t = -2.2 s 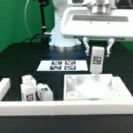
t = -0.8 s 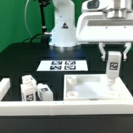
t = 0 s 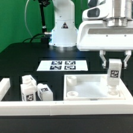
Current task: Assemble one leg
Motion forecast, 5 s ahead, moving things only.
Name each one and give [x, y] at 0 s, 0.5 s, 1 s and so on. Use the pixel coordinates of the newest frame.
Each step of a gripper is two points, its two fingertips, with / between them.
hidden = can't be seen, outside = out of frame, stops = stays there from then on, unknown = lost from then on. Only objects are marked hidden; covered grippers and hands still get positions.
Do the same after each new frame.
white table leg with marker tags: [114, 75] [115, 79] [116, 81] [117, 81] [115, 82] [113, 82] stops
gripper: [110, 68]/[121, 69] [110, 74]/[121, 74] [112, 76]/[123, 76] [104, 75]/[128, 76] [96, 70]/[121, 72] [102, 72]/[128, 74] [105, 74]/[127, 77] [110, 74]/[121, 77] [110, 73]/[114, 77] [110, 72]/[114, 76] [107, 71]/[129, 76]

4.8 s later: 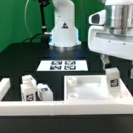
white table leg with marker tags: [113, 82] [113, 82] [114, 82] [115, 82] [116, 82] [115, 83] [113, 83] [114, 83] [114, 83] [115, 83] [116, 83]
gripper: [110, 70]/[129, 76] [105, 72]/[129, 76] [103, 74]/[130, 74] [110, 74]/[121, 75] [109, 73]/[115, 77] [115, 72]/[116, 76] [108, 72]/[126, 78] [104, 76]/[127, 79] [110, 77]/[119, 78] [114, 76]/[116, 79] [113, 75]/[121, 79]

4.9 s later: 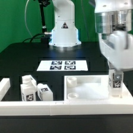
gripper: [114, 76]/[118, 79] [107, 76]/[130, 80] [107, 77]/outside [113, 78]/[124, 80] [112, 78]/[118, 81] [114, 78]/[119, 81] [107, 78]/[129, 82] [103, 79]/[128, 80] [110, 79]/[121, 80] [112, 78]/[118, 81] [112, 77]/[117, 83]

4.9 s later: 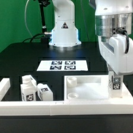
gripper: [113, 78]/[116, 82] [111, 77]/[132, 82] [105, 80]/[130, 81] [110, 81]/[125, 82] [110, 80]/[118, 83] [115, 79]/[118, 84] [110, 79]/[128, 85] [104, 82]/[128, 84] [109, 81]/[124, 81] [110, 80]/[121, 82] [115, 80]/[119, 85]

